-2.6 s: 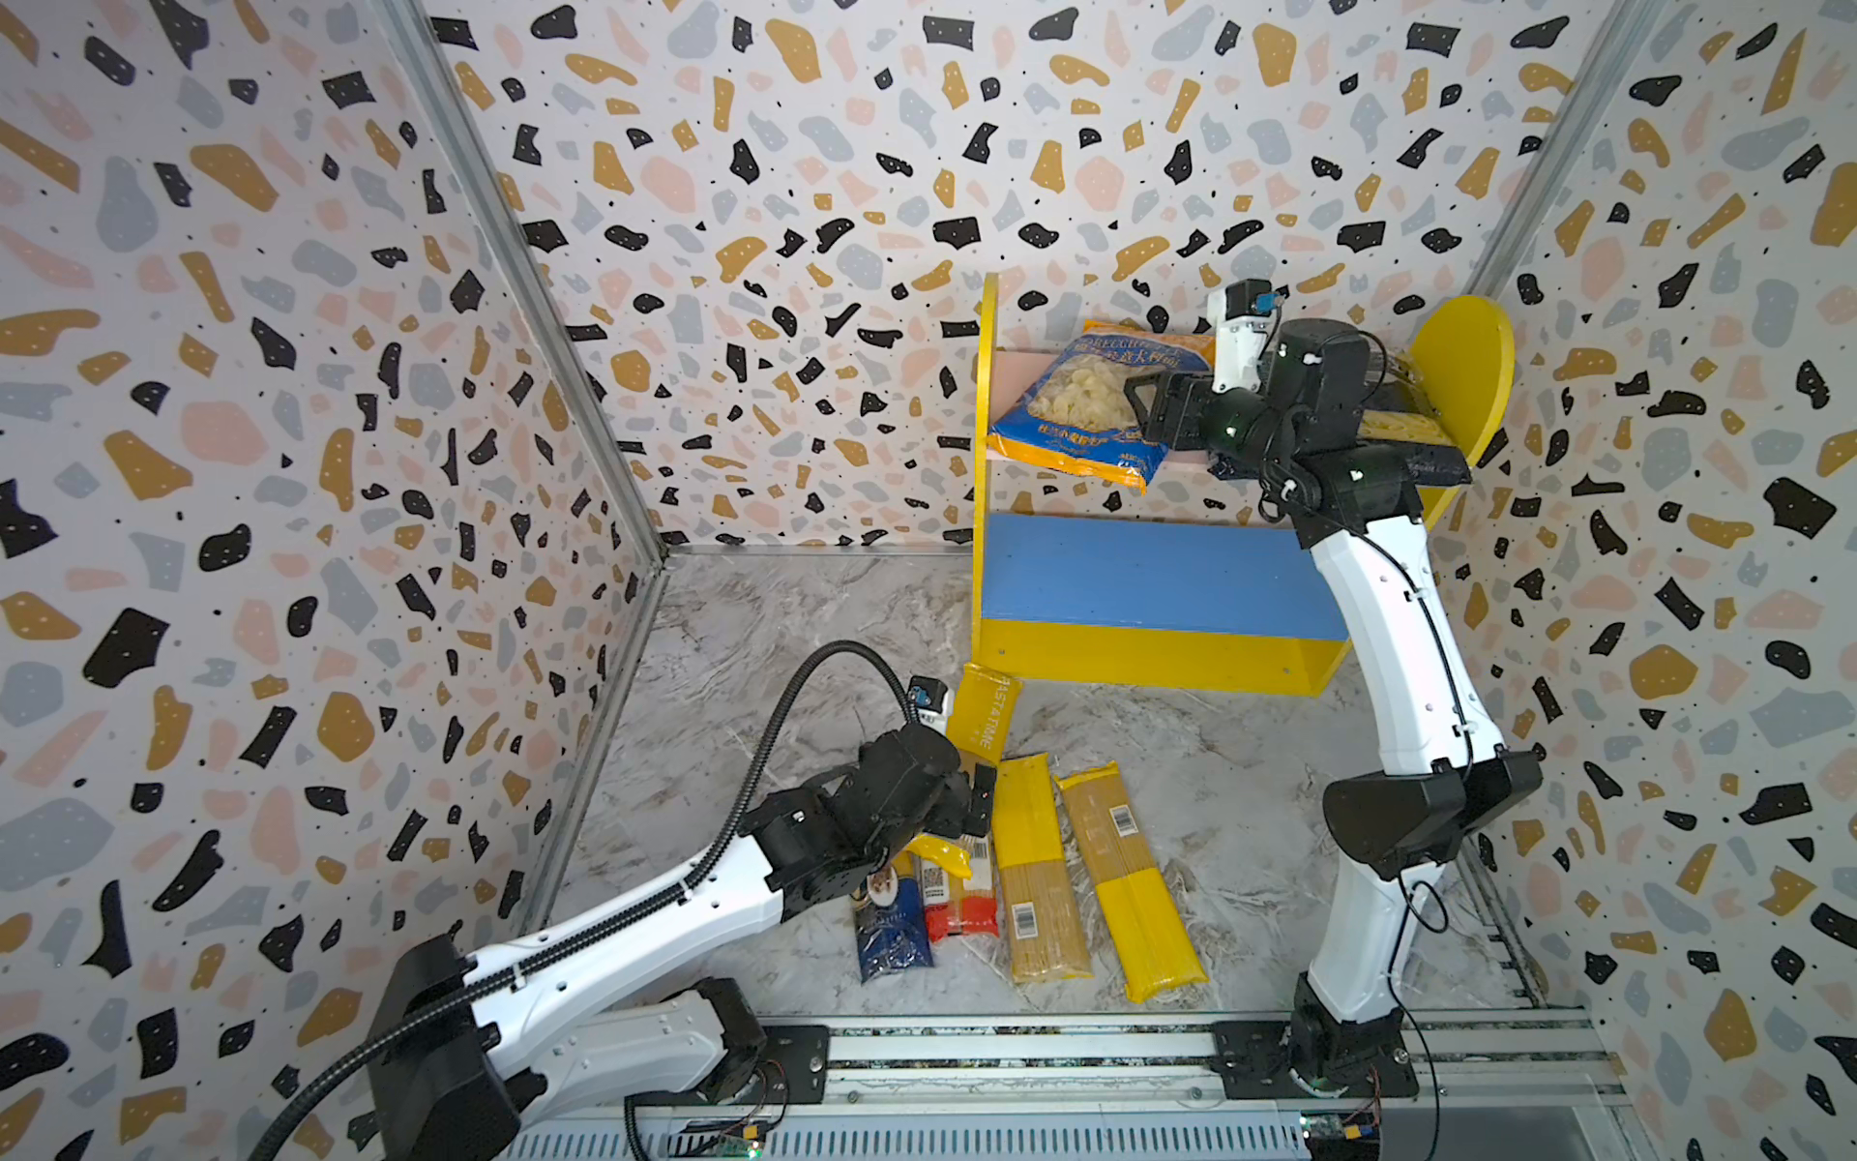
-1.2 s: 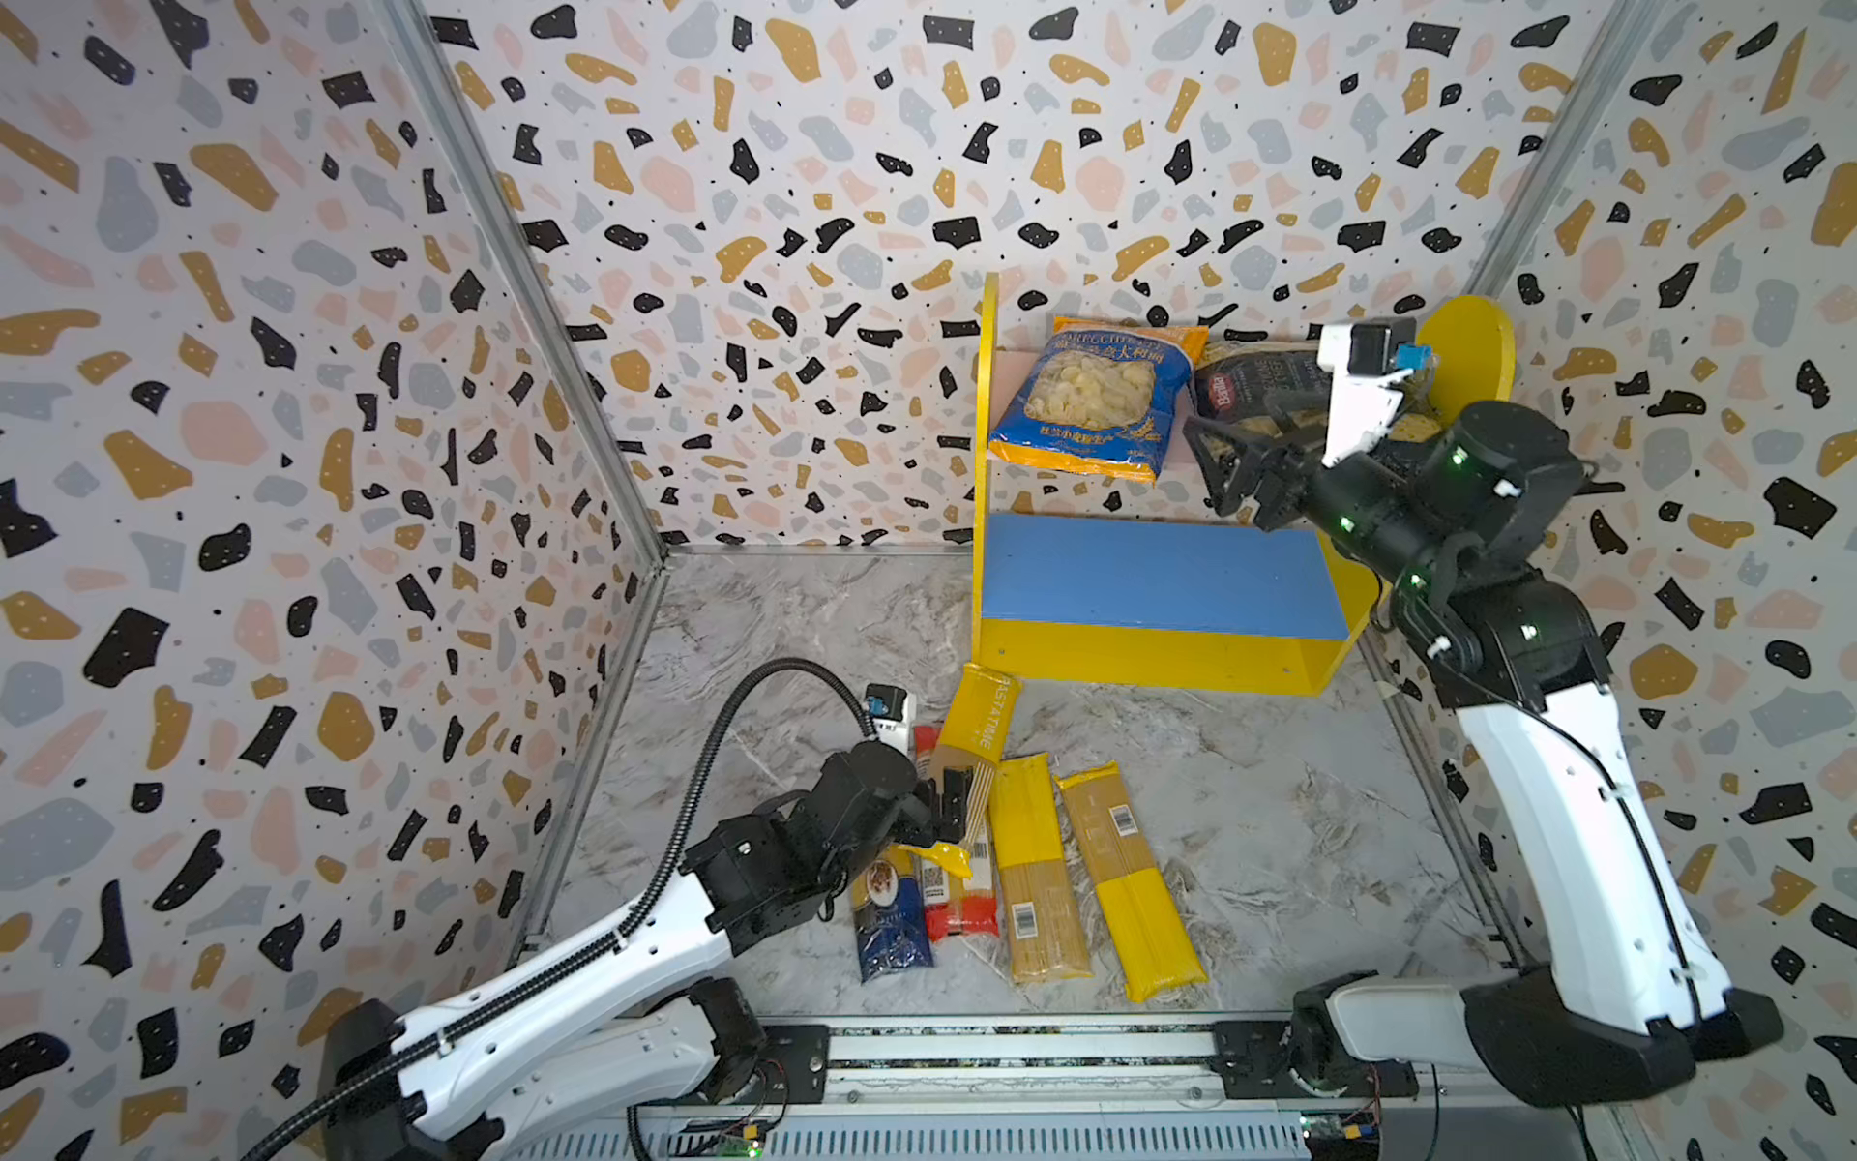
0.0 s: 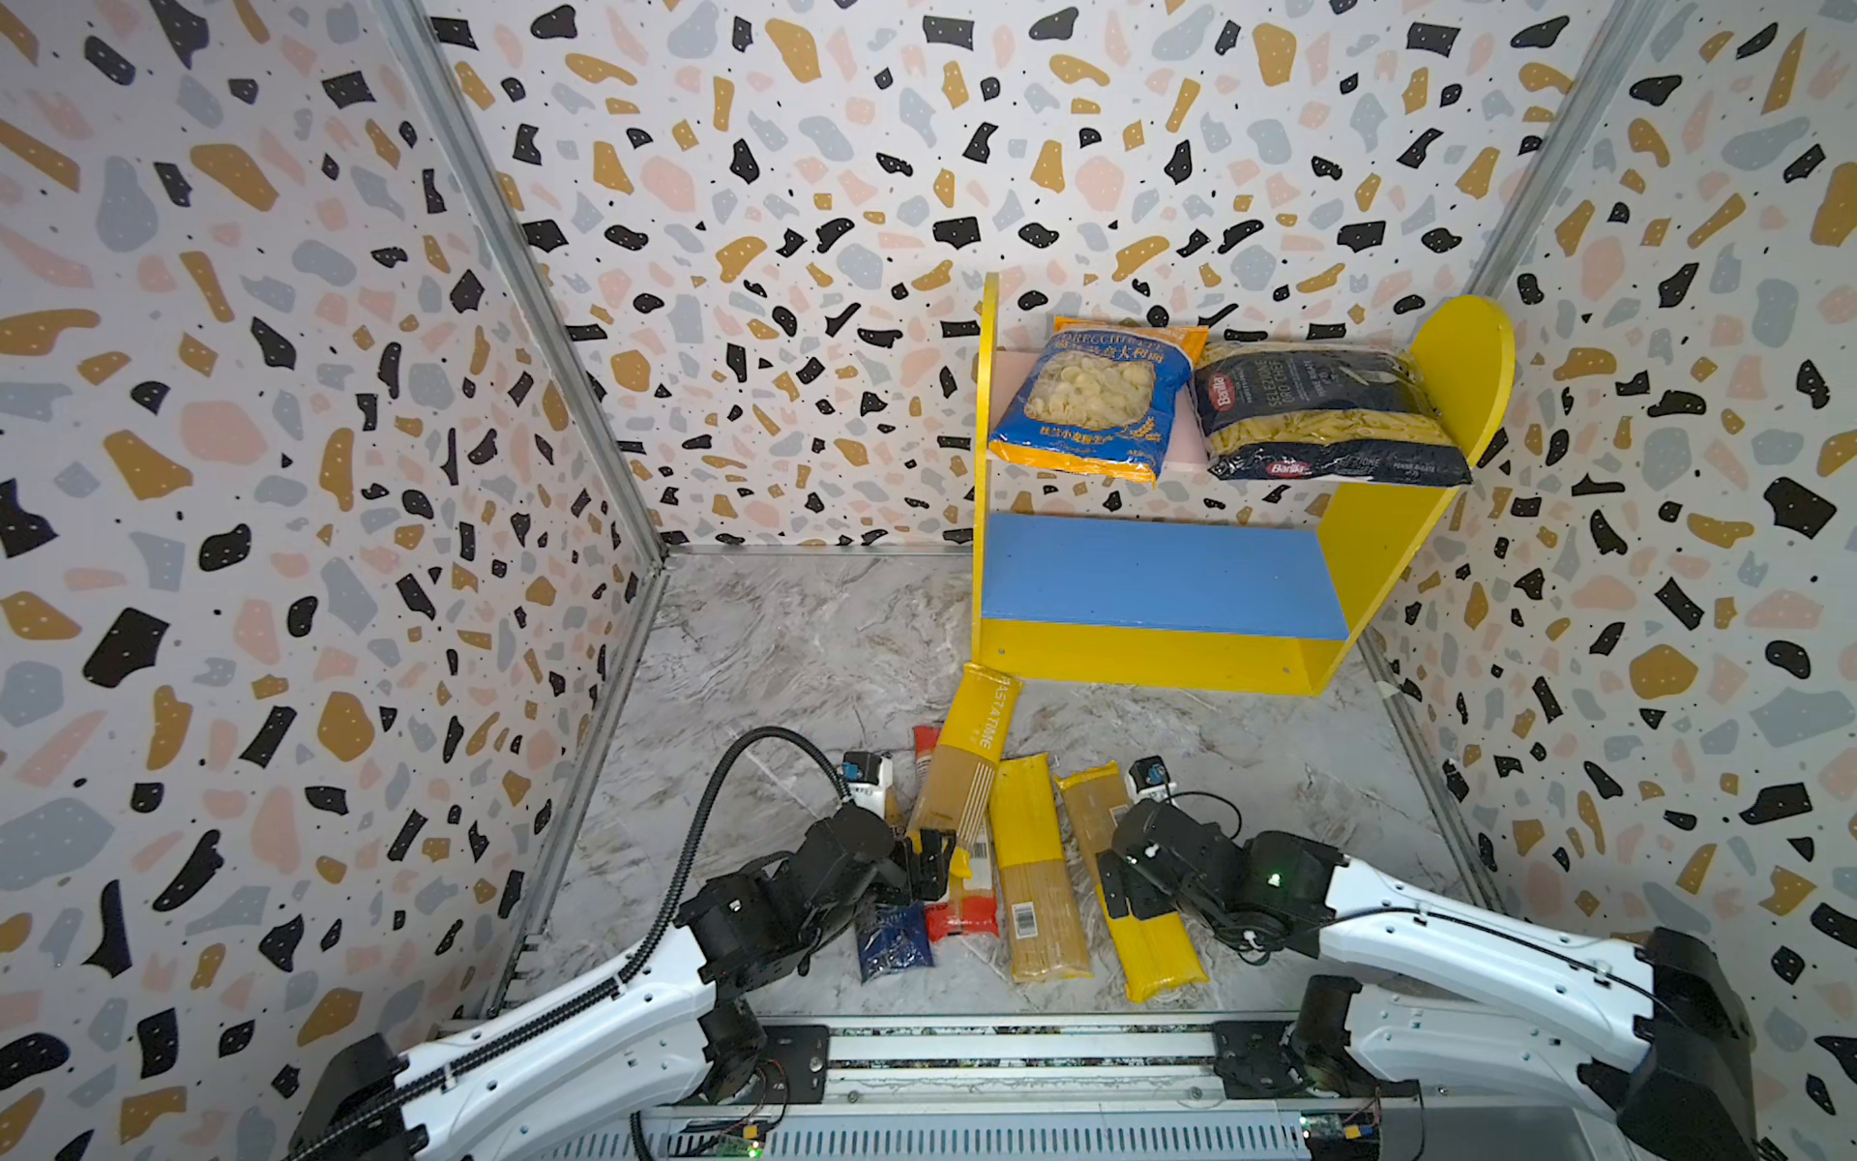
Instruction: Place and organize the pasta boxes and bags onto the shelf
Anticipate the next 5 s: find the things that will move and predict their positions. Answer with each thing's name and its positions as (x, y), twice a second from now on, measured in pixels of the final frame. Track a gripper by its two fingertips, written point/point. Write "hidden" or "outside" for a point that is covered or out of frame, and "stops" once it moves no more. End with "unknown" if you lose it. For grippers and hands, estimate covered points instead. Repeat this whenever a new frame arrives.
yellow spaghetti pack: (1129, 882) (1127, 882) (1123, 881) (1107, 865) (1112, 867) (1095, 857) (1068, 840) (1050, 802) (1067, 729) (1077, 641) (1060, 580)
robot's right gripper: (1102, 866)/(1175, 849) (1106, 911)/(1180, 899) (1103, 924)/(1169, 912) (1092, 902)/(1122, 898) (1106, 903)/(1128, 906) (1089, 900)/(1104, 903) (1072, 880)/(1081, 886) (1052, 839)/(1059, 845) (1068, 765)/(1073, 774) (1079, 666)/(1085, 676) (1055, 611)/(1061, 622)

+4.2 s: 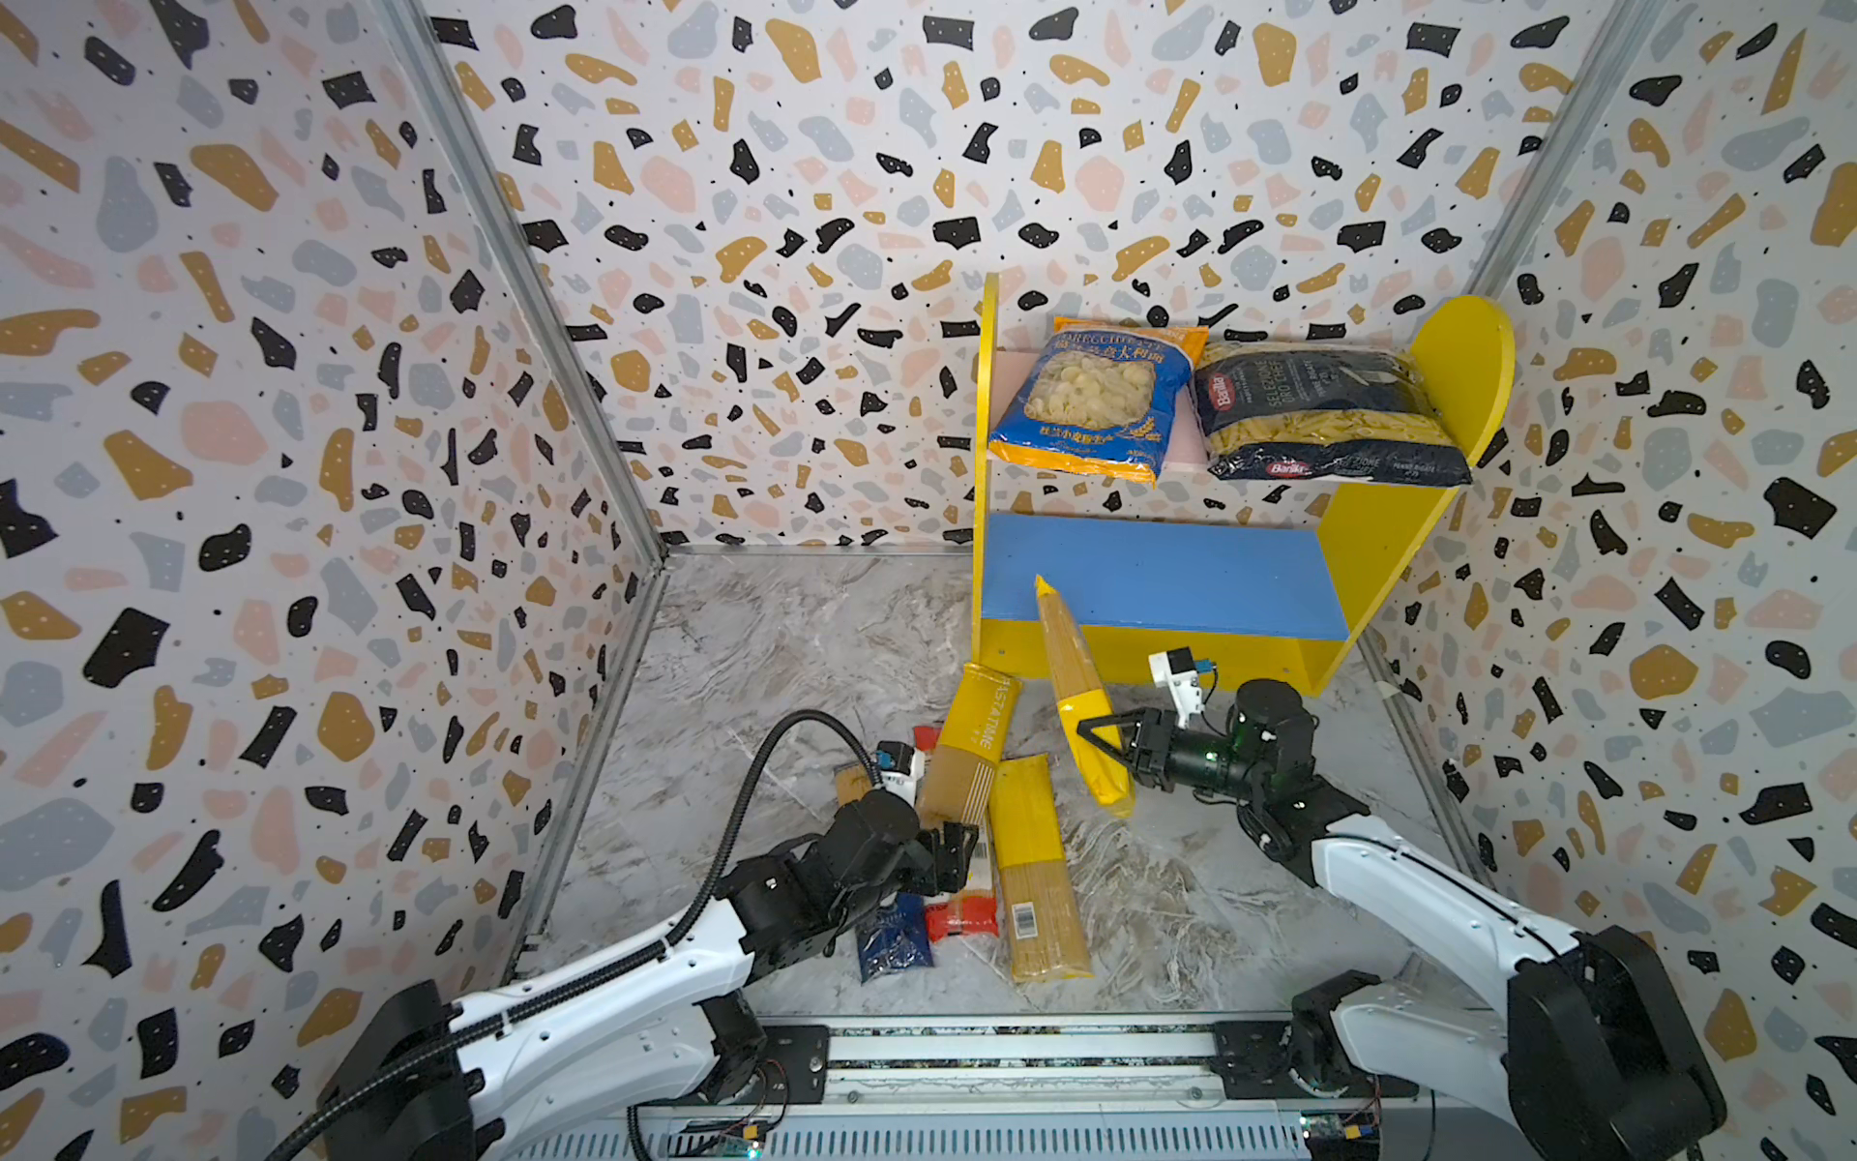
yellow spaghetti pack: (1082, 694) (1074, 607) (1052, 563) (1048, 549) (1026, 543) (1024, 546) (1010, 566) stops
robot's left gripper: (913, 824)/(974, 830) (906, 811)/(972, 818) (892, 803)/(965, 811) (891, 803)/(964, 812) (886, 807)/(959, 816) (883, 808)/(956, 816) (881, 809)/(953, 817) (879, 809)/(951, 815) (867, 817)/(940, 820) (870, 828)/(943, 828) (879, 830)/(950, 827)
robot's right gripper: (1080, 727)/(1085, 736) (1070, 638)/(1076, 648) (1047, 589)/(1054, 600) (1040, 571)/(1048, 582) (1016, 553)/(1027, 562) (1012, 563)/(1029, 576) (1003, 526)/(1022, 540) (1019, 566)/(1042, 579) (1062, 660)/(1093, 665) (1097, 806)/(1138, 803) (1091, 866)/(1138, 860)

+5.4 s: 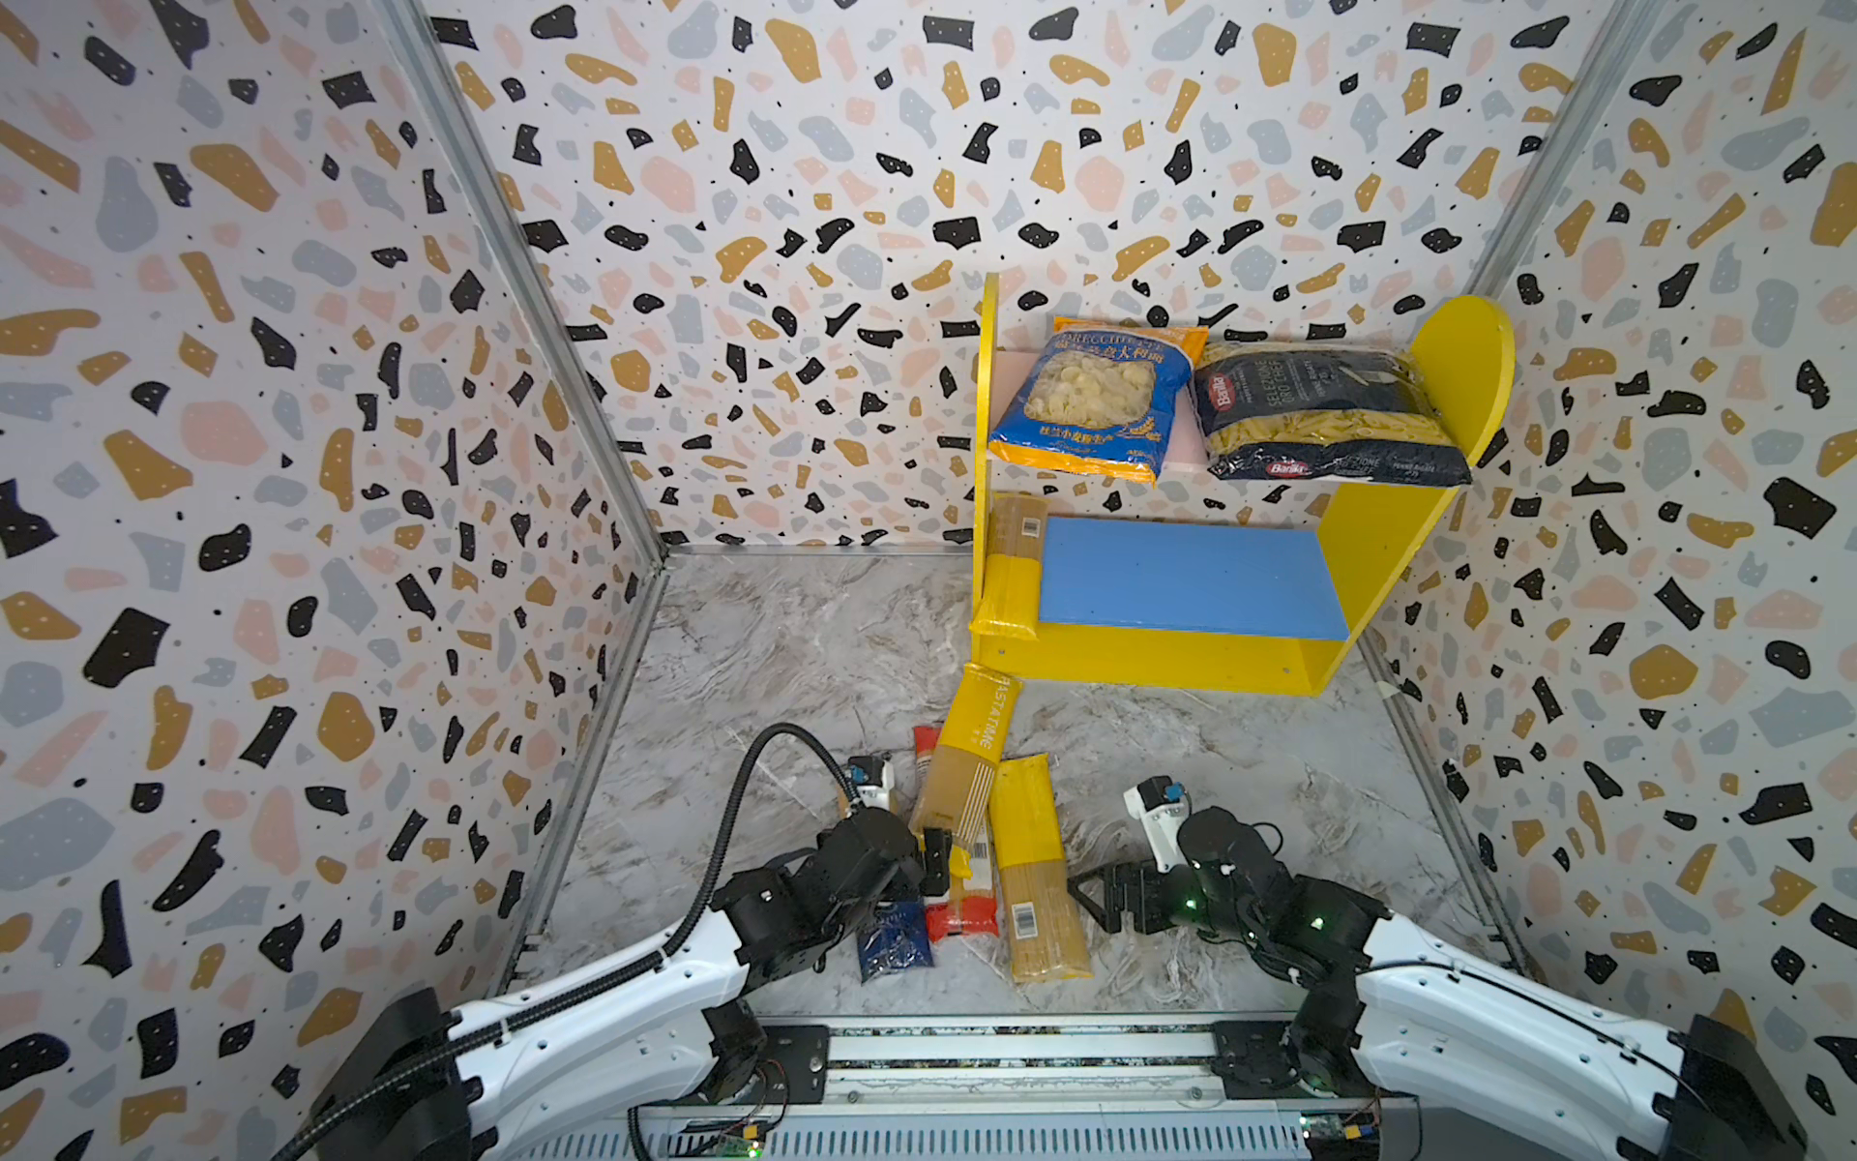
yellow spaghetti pack: (1036, 868) (1036, 868) (1036, 868) (1036, 868) (1030, 856) (1057, 867) (1066, 858) (1076, 829) (1101, 757) (1127, 670) (1126, 594)
robot's left gripper: (876, 837)/(947, 835) (861, 829)/(933, 825) (836, 829)/(907, 820) (832, 833)/(903, 823) (830, 835)/(902, 825) (836, 838)/(908, 830) (843, 836)/(915, 828) (853, 824)/(926, 815) (863, 810)/(937, 803) stops
robot's right gripper: (1070, 885)/(1122, 877) (1030, 896)/(1095, 875) (1009, 918)/(1077, 891) (1008, 921)/(1066, 897) (1019, 900)/(1045, 895) (1056, 903)/(1074, 904) (1066, 892)/(1076, 900) (1082, 859)/(1087, 869) (1105, 792)/(1107, 802) (1124, 698)/(1127, 711) (1123, 614)/(1125, 628)

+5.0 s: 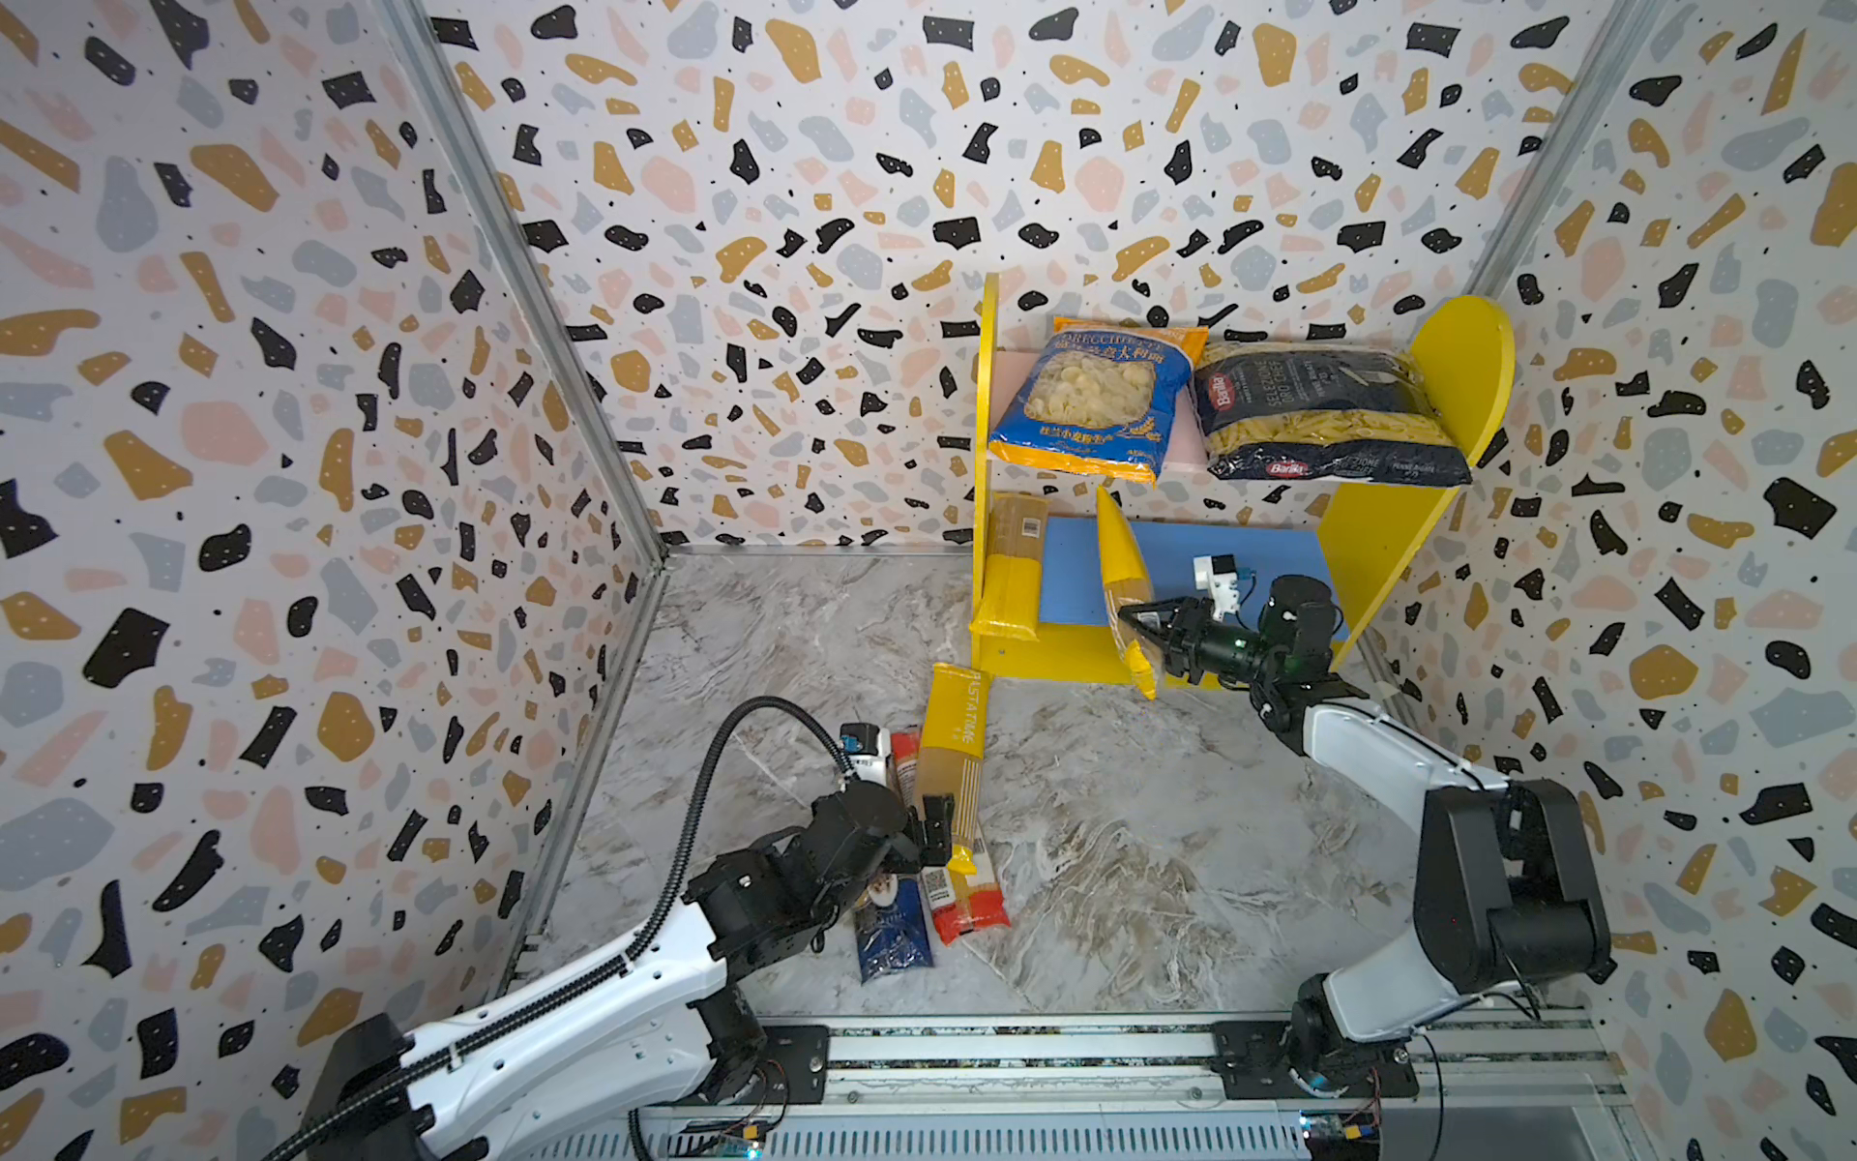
yellow spaghetti pack: (1126, 589) (1123, 566) (1114, 562) (1096, 560) (1081, 560) stops
robot's left gripper: (875, 800)/(949, 799) (883, 796)/(957, 797) (884, 793)/(958, 793) (873, 796)/(946, 796) (863, 798)/(936, 797) (860, 799)/(934, 799) (859, 799)/(933, 799) (859, 798)/(933, 798) (854, 808)/(927, 806) (853, 839)/(925, 832) (871, 858)/(939, 845)
robot's right gripper: (1122, 611)/(1124, 625) (1115, 576)/(1119, 590) (1101, 576)/(1111, 588) (1072, 588)/(1084, 599) (1064, 579)/(1080, 588) (1062, 578)/(1080, 588) (1057, 576)/(1087, 587) (1058, 565)/(1097, 579) (1095, 602)/(1139, 615) (1121, 754)/(1169, 760) (1131, 812)/(1178, 816)

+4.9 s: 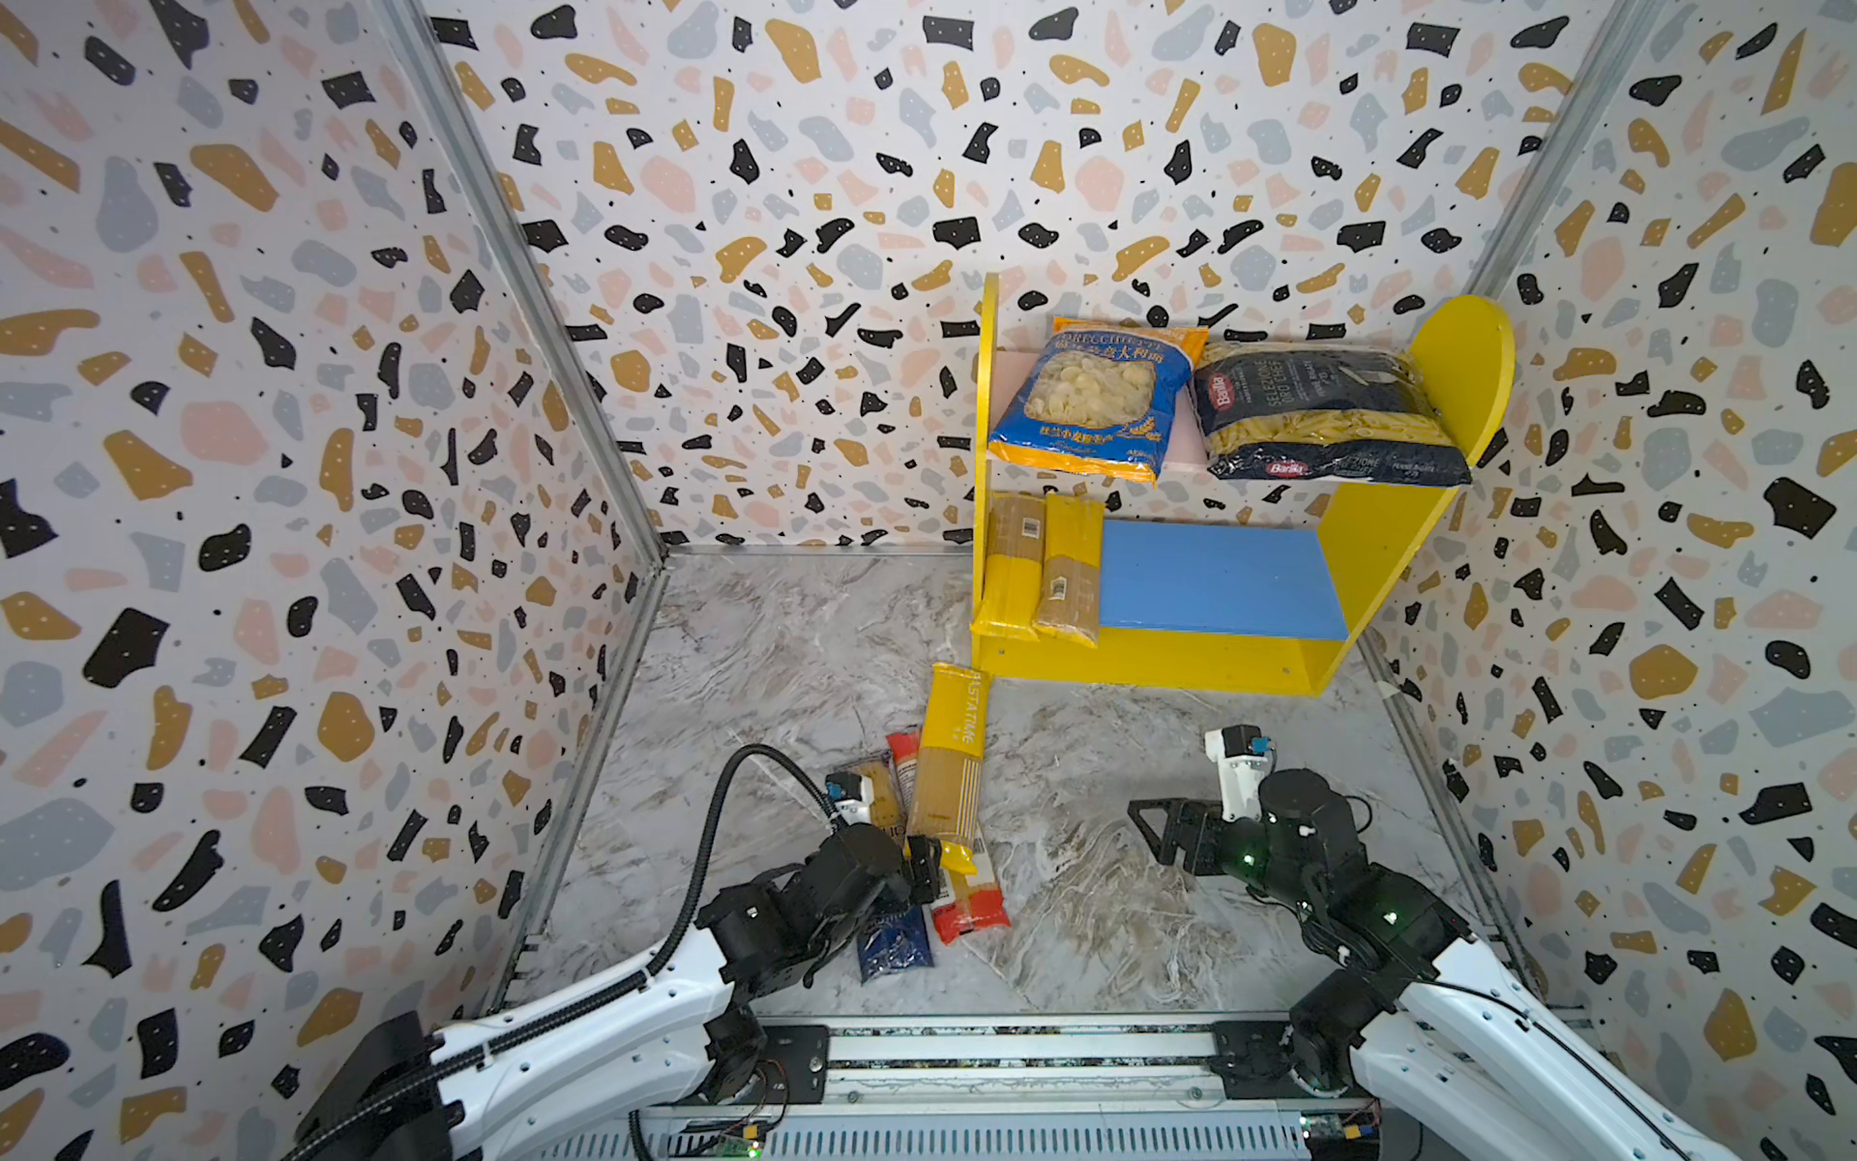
yellow spaghetti pack: (952, 766) (952, 766) (952, 766) (957, 769) (961, 772) (987, 774) stops
robot's left gripper: (868, 858)/(937, 845) (894, 861)/(961, 850) (913, 855)/(978, 847) (917, 839)/(983, 832) (913, 816)/(979, 807) (948, 837)/(1010, 833) (998, 834)/(1057, 834) (901, 837)/(972, 826) (844, 844)/(912, 826) stops
robot's right gripper: (1131, 808)/(1178, 811) (1125, 820)/(1174, 825) (1121, 818)/(1170, 823) (1118, 816)/(1168, 820) (1122, 811)/(1173, 813) (1125, 806)/(1175, 809) (1128, 808)/(1179, 809) (1062, 828)/(1122, 815) (997, 818)/(1059, 797) (975, 809)/(1035, 786) (964, 799)/(1019, 776)

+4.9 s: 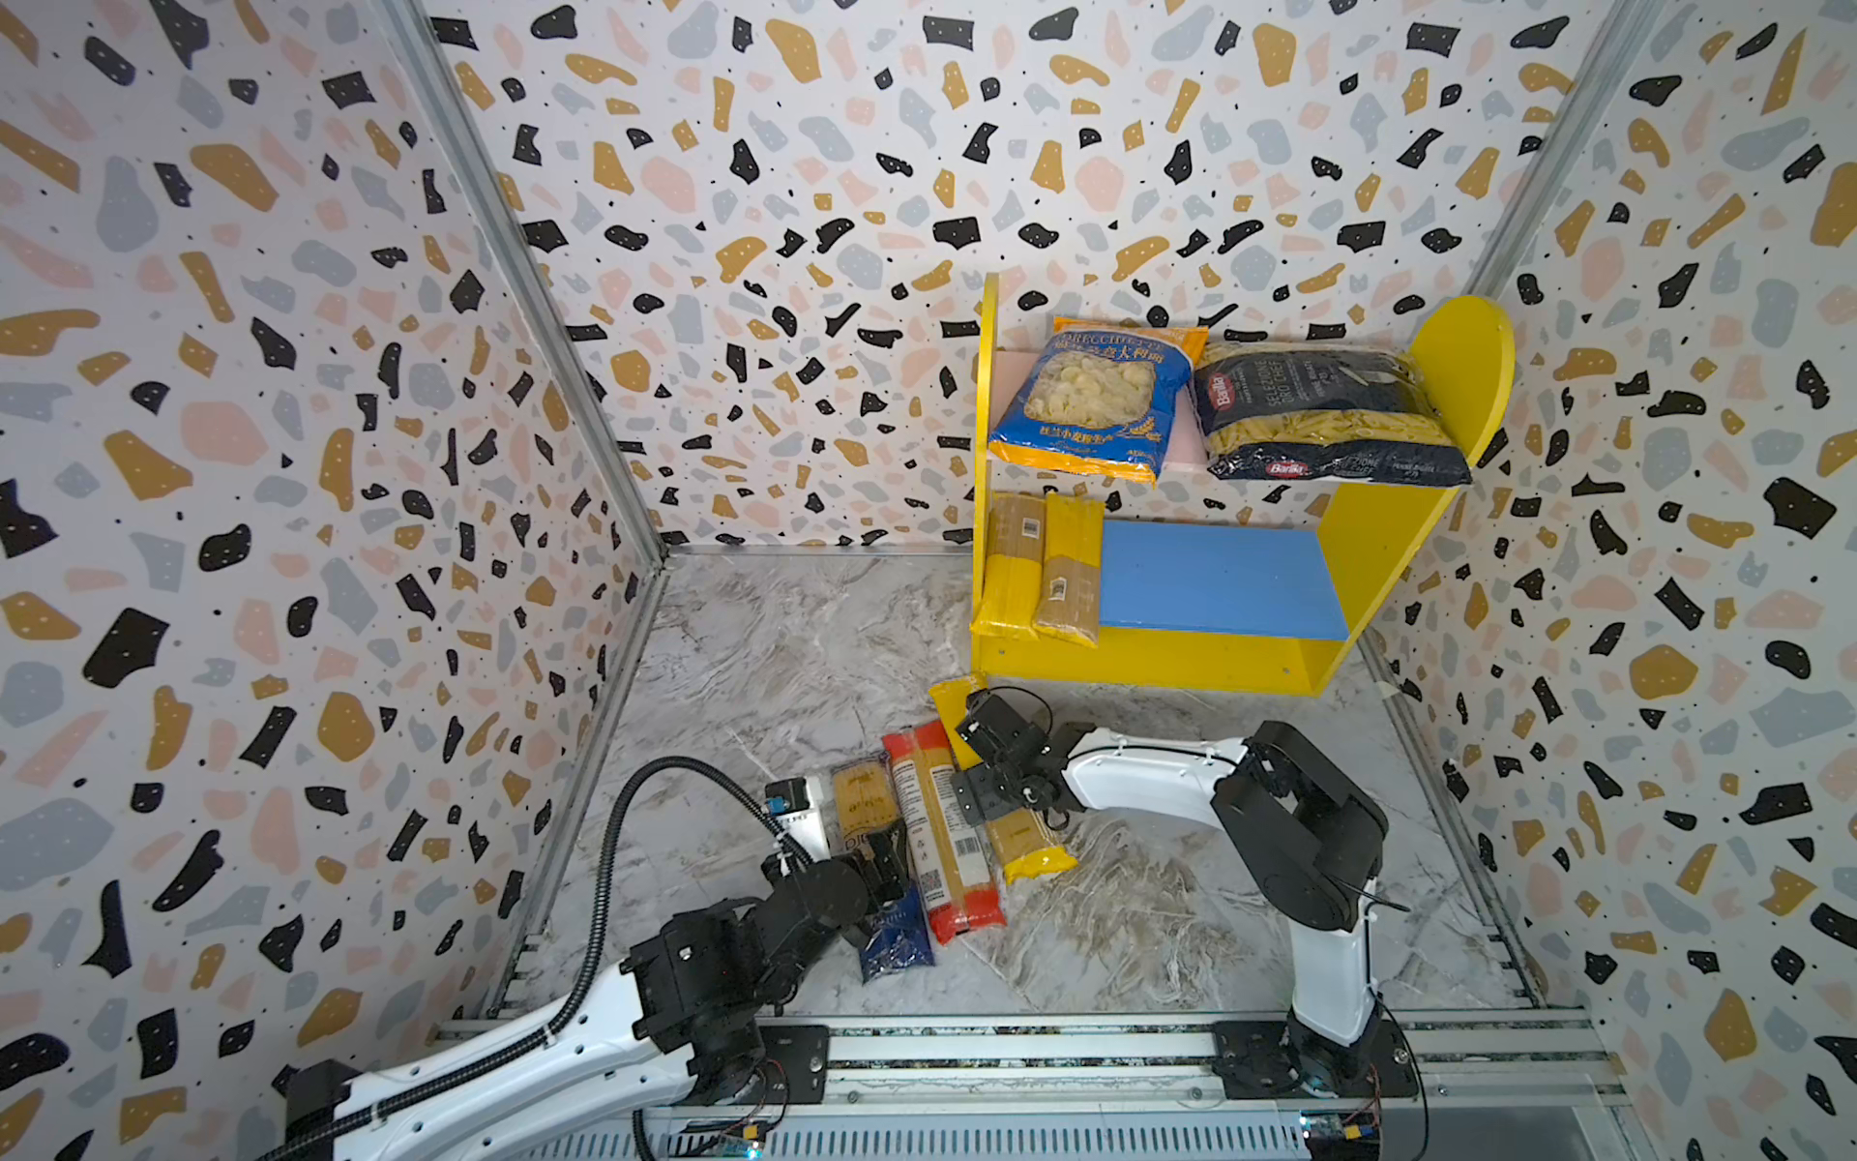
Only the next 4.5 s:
yellow spaghetti pack: (1001, 778) (999, 780) (1014, 802) (1056, 838) (1114, 822) (1161, 788) (1186, 709) (1193, 645) (1181, 604) (1172, 572)
robot's left gripper: (831, 842)/(902, 825) (825, 843)/(895, 826) (815, 847)/(887, 829) (818, 848)/(891, 830) (868, 834)/(942, 824) (932, 799)/(1008, 799) (943, 794)/(1019, 798) (908, 807)/(983, 810) stops
robot's right gripper: (963, 799)/(1022, 775) (981, 793)/(1001, 786) (1005, 816)/(1020, 812) (1049, 856)/(1060, 855) (1102, 831)/(1113, 831) (1148, 803)/(1159, 806) (1175, 716)/(1185, 721) (1178, 648)/(1188, 653) (1165, 606)/(1174, 612) (1152, 571)/(1161, 578)

